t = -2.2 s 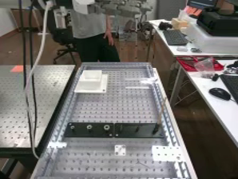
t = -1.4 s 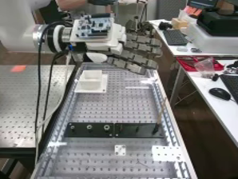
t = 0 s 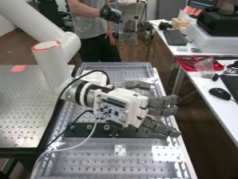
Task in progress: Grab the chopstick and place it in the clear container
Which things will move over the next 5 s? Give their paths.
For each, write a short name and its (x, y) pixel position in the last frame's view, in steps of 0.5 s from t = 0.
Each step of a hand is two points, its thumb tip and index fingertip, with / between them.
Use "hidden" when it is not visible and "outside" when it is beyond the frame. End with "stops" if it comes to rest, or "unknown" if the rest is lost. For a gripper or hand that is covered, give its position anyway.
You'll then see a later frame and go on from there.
five-fingered robot hand: (152, 86)/(177, 97) (158, 94)/(175, 100) (162, 102)/(171, 102) (159, 100)/(172, 102) (158, 96)/(171, 100) (159, 95)/(169, 99) (161, 97)/(168, 99) (163, 98)/(168, 99) stops
gloved human hand (right in image): (121, 14)/(122, 20) (122, 15)/(123, 21) (123, 16)/(124, 23) (123, 17)/(123, 23) (123, 17)/(124, 23) (123, 17)/(124, 23) stops

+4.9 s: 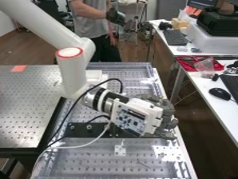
five-fingered robot hand: (162, 100)/(166, 100) (164, 99)/(168, 99) (163, 101)/(170, 100) (164, 97)/(174, 99) (162, 98)/(171, 100) (162, 98)/(169, 100) (162, 99)/(168, 100) stops

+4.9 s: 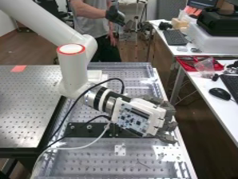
five-fingered robot hand: (162, 101)/(166, 102) (165, 98)/(169, 98) (165, 94)/(179, 100) (161, 95)/(177, 101) (158, 97)/(171, 102) (160, 98)/(169, 103) (162, 99)/(169, 103) (162, 100)/(167, 102) (161, 100)/(165, 102) (161, 100)/(165, 102) (164, 96)/(170, 99)

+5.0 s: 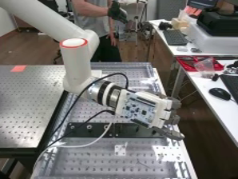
five-fingered robot hand: (164, 96)/(170, 99) (166, 96)/(173, 97) (166, 95)/(175, 98) (159, 96)/(173, 101) (159, 101)/(168, 106) (161, 101)/(165, 105) (161, 100)/(167, 105) (161, 99)/(169, 104) (162, 100)/(167, 104) stops
gloved human hand (right in image): (126, 15)/(127, 21) (127, 15)/(127, 21) (126, 15)/(126, 22) (123, 18)/(123, 25) (124, 20)/(124, 27) (124, 20)/(124, 27) (124, 19)/(124, 26) stops

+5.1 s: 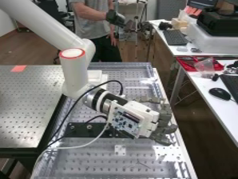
wooden chopstick: (160, 114) (164, 109) (172, 97) (180, 84) (166, 65) (148, 53) (140, 55) (141, 55) (143, 54) hidden hidden
five-fingered robot hand: (163, 101)/(166, 105) (166, 98)/(170, 100) (173, 90)/(177, 92) (179, 74)/(185, 76) (163, 52)/(169, 51) (146, 35)/(152, 34) (143, 34)/(147, 36) (144, 36)/(148, 38) (145, 36)/(149, 39) (142, 42)/(145, 44) (143, 47)/(147, 50)
gloved human hand (right in image): (125, 19)/(126, 26) (127, 15)/(128, 22) (127, 8)/(129, 14) (124, 1)/(126, 6) outside outside outside outside outside outside outside

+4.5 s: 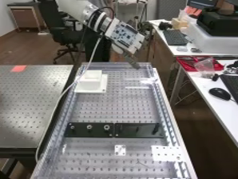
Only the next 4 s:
wooden chopstick: hidden hidden hidden (142, 73) (142, 75) (142, 77) (142, 78) stops
five-fingered robot hand: (142, 42)/(145, 44) (143, 47)/(147, 50) (144, 53)/(148, 55) (146, 64)/(150, 67) (147, 69)/(152, 73) (148, 72)/(152, 75) (147, 72)/(153, 76) (146, 72)/(153, 76) (145, 72)/(153, 76)

